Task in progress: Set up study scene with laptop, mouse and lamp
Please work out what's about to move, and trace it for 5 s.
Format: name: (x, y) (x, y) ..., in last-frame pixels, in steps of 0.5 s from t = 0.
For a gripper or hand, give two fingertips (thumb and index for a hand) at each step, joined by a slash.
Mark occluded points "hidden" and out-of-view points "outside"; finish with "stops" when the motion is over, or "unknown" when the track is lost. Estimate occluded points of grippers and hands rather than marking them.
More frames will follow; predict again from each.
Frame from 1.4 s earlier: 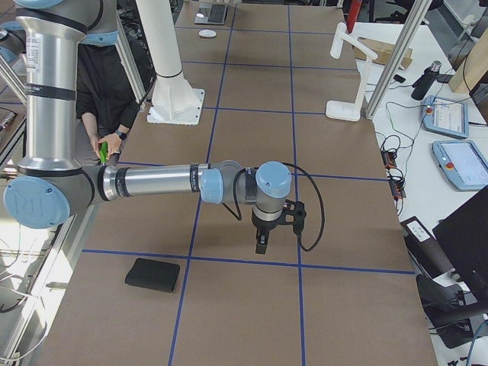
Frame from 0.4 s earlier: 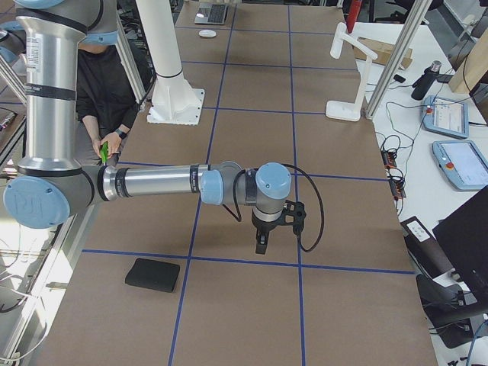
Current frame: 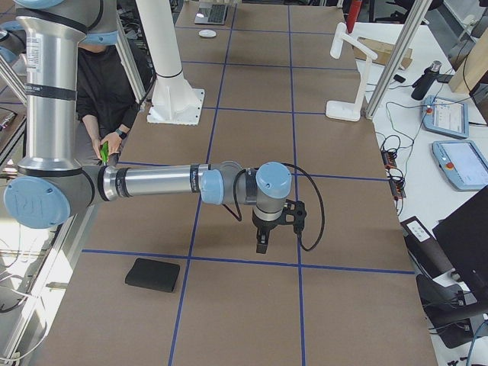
robot's right gripper: (263, 223)/(261, 248) (271, 216)/(270, 241) (269, 218)/(268, 243) (264, 213)/(262, 239) (265, 209)/(263, 234) (265, 207)/(263, 233) (264, 204)/(263, 230) (264, 200)/(262, 226) (264, 199)/(263, 225) stops

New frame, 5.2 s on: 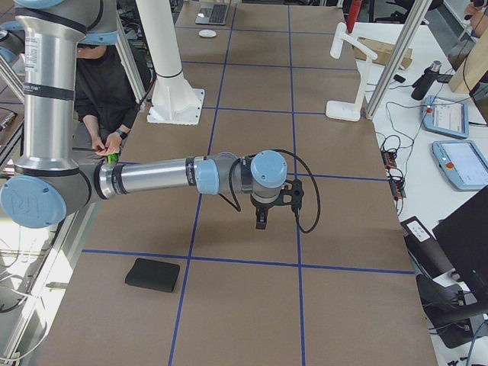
grey laptop: (217, 11) (223, 9) (230, 9) (245, 10) (252, 20) (250, 41) (254, 52) (260, 62) (265, 71) (268, 74) (271, 79)
hand on the left: (104, 148)/(99, 154) (102, 151)/(98, 157) (100, 153)/(96, 159) (100, 153)/(97, 159) (101, 152)/(97, 159) (101, 151)/(98, 159) (101, 152)/(97, 159) (100, 153)/(97, 160) (99, 154)/(97, 160) (102, 156)/(99, 163) (104, 157)/(101, 164)
hand on the right: (105, 146)/(101, 155) (105, 146)/(101, 156) (104, 146)/(101, 158) (104, 147)/(101, 158) (104, 147)/(101, 158) (104, 147)/(101, 158) (103, 148)/(101, 158) (103, 148)/(101, 158) (103, 149)/(101, 159) (104, 152)/(107, 162) (105, 154)/(108, 164)
robot's left gripper: outside outside outside outside outside (269, 5)/(270, 5) (271, 23)/(272, 23) (278, 32)/(279, 33) (283, 39)/(284, 40) (287, 46)/(287, 47) (294, 54)/(295, 54)
robot's right gripper: (262, 196)/(260, 222) (261, 196)/(260, 222) (257, 196)/(255, 222) (255, 197)/(253, 223) (254, 200)/(251, 226) (252, 205)/(249, 231) stops

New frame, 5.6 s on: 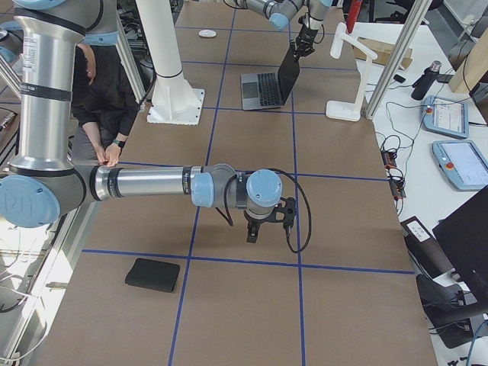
hand on the left: (105, 157)/(102, 164) (105, 157)/(102, 164) (105, 156)/(102, 163) (105, 156)/(102, 164) (106, 157)/(103, 165) (107, 158)/(104, 166) (108, 160)/(106, 168) (109, 162)/(107, 170) (110, 163)/(109, 172) stops
robot's left gripper: (293, 62)/(294, 62) (292, 64)/(293, 64) (292, 66)/(293, 66) (287, 64)/(299, 67) (288, 54)/(304, 57) (281, 41)/(297, 45) (274, 31)/(284, 39) (273, 29)/(278, 38) stops
robot's right gripper: (255, 209)/(251, 234) (256, 208)/(252, 234) (256, 208)/(252, 234) (257, 207)/(253, 233) (258, 207)/(254, 233) (254, 212)/(251, 238) (225, 227)/(223, 254) (192, 240)/(194, 266) (181, 244)/(186, 270) (189, 245)/(195, 270) (189, 247)/(195, 271)

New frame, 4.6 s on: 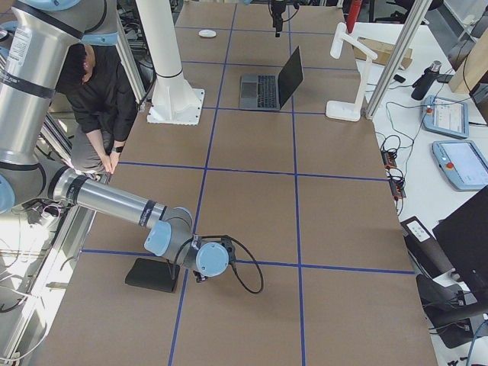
black mouse pad: (152, 274) (152, 274) (152, 274) (152, 274) (152, 274) (152, 274) (153, 271) (154, 269) (172, 240) (200, 197) (216, 183)
hand on the left: (111, 164)/(111, 173) (112, 164)/(111, 173) (112, 165)/(111, 174) (113, 165)/(111, 174) (113, 165)/(112, 173) (113, 165)/(112, 173) (110, 160)/(108, 167) (108, 155)/(105, 162) (106, 152)/(103, 160) (105, 151)/(102, 159) outside
hand on the right: (111, 163)/(111, 172) (111, 163)/(111, 173) (112, 164)/(111, 173) (112, 164)/(111, 173) (113, 164)/(111, 173) (113, 164)/(111, 173) (110, 160)/(109, 168) (108, 155)/(107, 163) (107, 152)/(106, 161) (106, 151)/(107, 159) (109, 151)/(110, 159)
robot's left gripper: (273, 28)/(276, 37) (273, 29)/(275, 38) (273, 28)/(276, 38) (273, 28)/(276, 38) (273, 29)/(276, 38) (274, 28)/(276, 37) (274, 28)/(277, 37) (274, 28)/(277, 37) (274, 28)/(277, 37) (272, 25)/(272, 35) (273, 16)/(270, 26)
robot's right gripper: (190, 245)/(196, 270) (187, 248)/(194, 273) (179, 256)/(185, 281) (172, 260)/(177, 285) (168, 261)/(173, 286) (167, 261)/(172, 285) (166, 263)/(169, 279) (169, 265)/(169, 265) (182, 222)/(182, 222) (208, 185)/(208, 185) (230, 165)/(230, 165)

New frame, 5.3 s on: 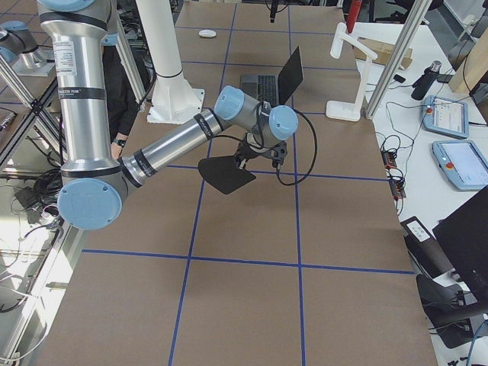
black mouse pad: (226, 174) (232, 158) (238, 143) (245, 139) (252, 138) (255, 137) stops
hand on the right: (111, 151)/(112, 159) (108, 152)/(109, 161) (106, 154)/(105, 163) stops
robot's right gripper: (233, 159)/(233, 159) (242, 139)/(242, 139) (243, 130)/(243, 130) (249, 127)/(249, 127) (259, 123)/(259, 123) (265, 126)/(265, 126) (267, 124)/(267, 124) (268, 125)/(268, 125) (268, 124)/(268, 124) (271, 119)/(269, 127) (279, 110)/(276, 125)

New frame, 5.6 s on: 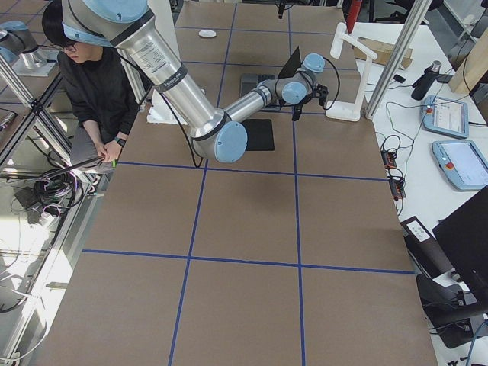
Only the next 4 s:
robot's left gripper: (281, 9)/(278, 18) (269, 9)/(266, 18) (254, 8)/(253, 16) (239, 14)/(240, 21) (225, 16)/(224, 23) (216, 20)/(215, 27) (209, 24)/(207, 31) (207, 26)/(204, 33) (207, 28)/(203, 35)
robot's right gripper: (296, 106)/(294, 120) (308, 115)/(307, 131) (309, 137)/(310, 154) (297, 146)/(297, 164) (282, 148)/(282, 167) (273, 156)/(272, 175) (269, 162)/(268, 180) stops

